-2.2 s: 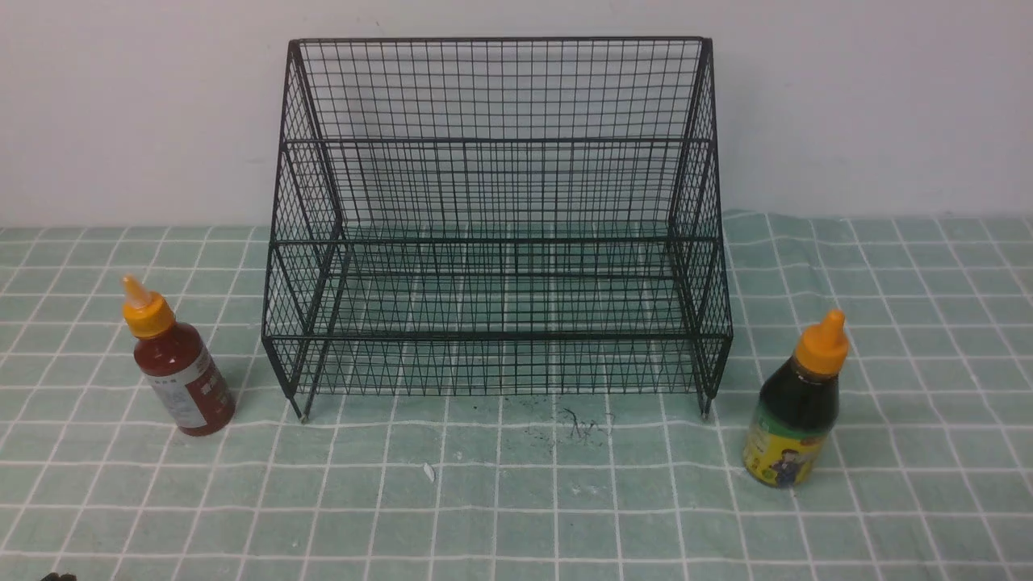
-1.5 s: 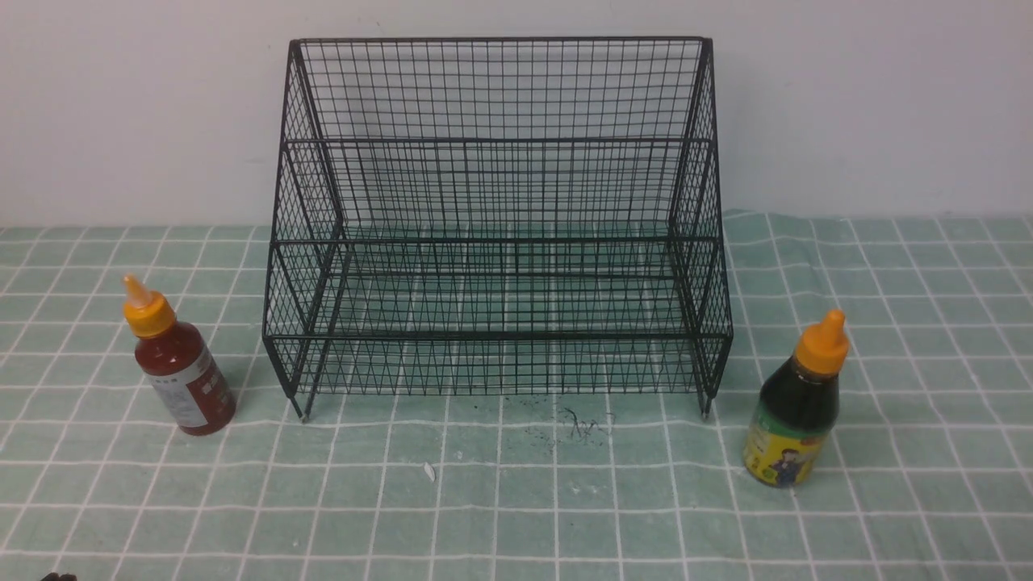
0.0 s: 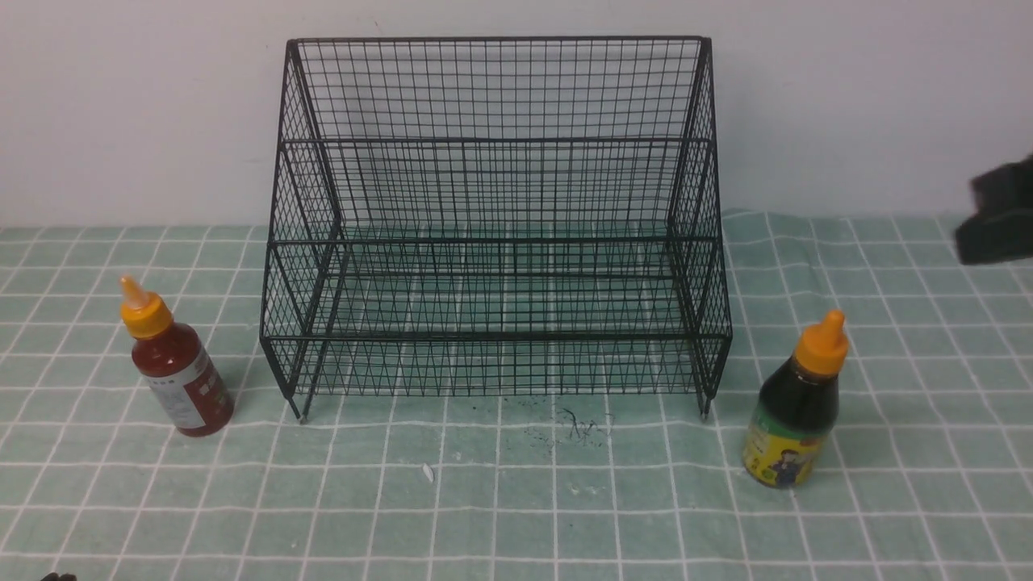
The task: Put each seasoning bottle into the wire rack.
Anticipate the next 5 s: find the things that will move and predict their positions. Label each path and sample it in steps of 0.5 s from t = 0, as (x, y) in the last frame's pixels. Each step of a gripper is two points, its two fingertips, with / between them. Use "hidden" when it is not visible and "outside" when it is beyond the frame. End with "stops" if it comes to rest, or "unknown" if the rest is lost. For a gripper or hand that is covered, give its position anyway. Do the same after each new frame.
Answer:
dark sauce bottle with yellow-green label: (796, 412) (796, 412) (803, 383) (799, 265) (735, 224) (682, 269) (660, 294) (652, 299) stops
robot's right gripper: (977, 245)/(978, 245) (815, 310)/(880, 293) (790, 377)/(830, 365) (843, 169)/(895, 157) (710, 152)/(751, 143) (671, 214)/(709, 204) (635, 268)/(676, 249) (669, 143)/(737, 123) outside outside outside

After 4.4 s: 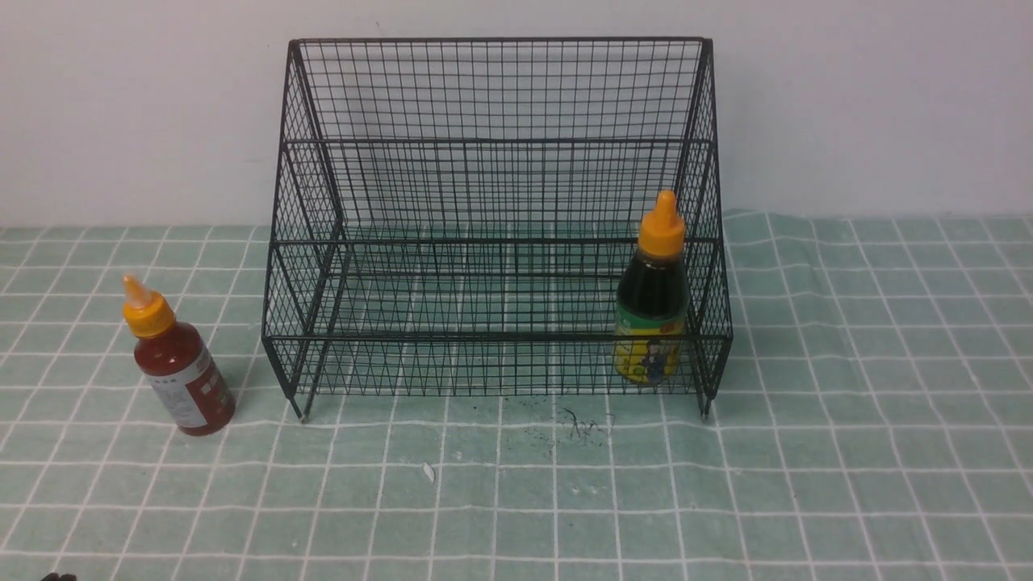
red sauce bottle with orange cap: (179, 366) (179, 366) (179, 366) (179, 366) (179, 366) (179, 366) (179, 366) (179, 366) (179, 366) (172, 353) (137, 285)
robot's left gripper: outside outside outside outside outside outside outside (37, 323)/(37, 323) (84, 294)/(84, 294) (74, 239)/(153, 249) (117, 301)/(190, 308)

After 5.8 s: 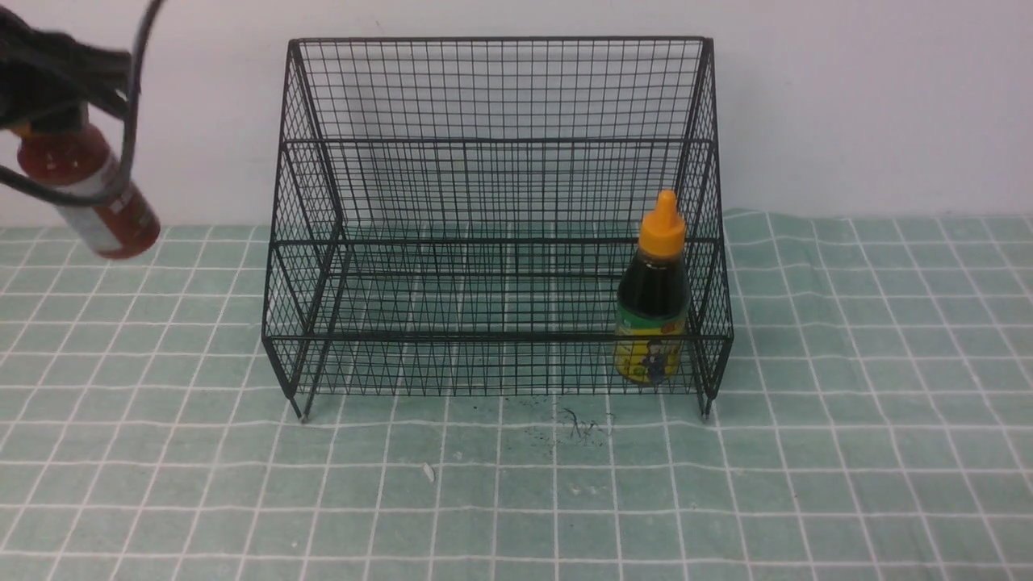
red sauce bottle with orange cap: (81, 178) (241, 118) (320, 184) (339, 233) (344, 249) stops
robot's left gripper: (18, 101)/(74, 100) (202, 29)/(249, 29) (297, 124)/(334, 125) (315, 179)/(355, 181) (270, 119)/(326, 121) outside outside outside outside outside outside

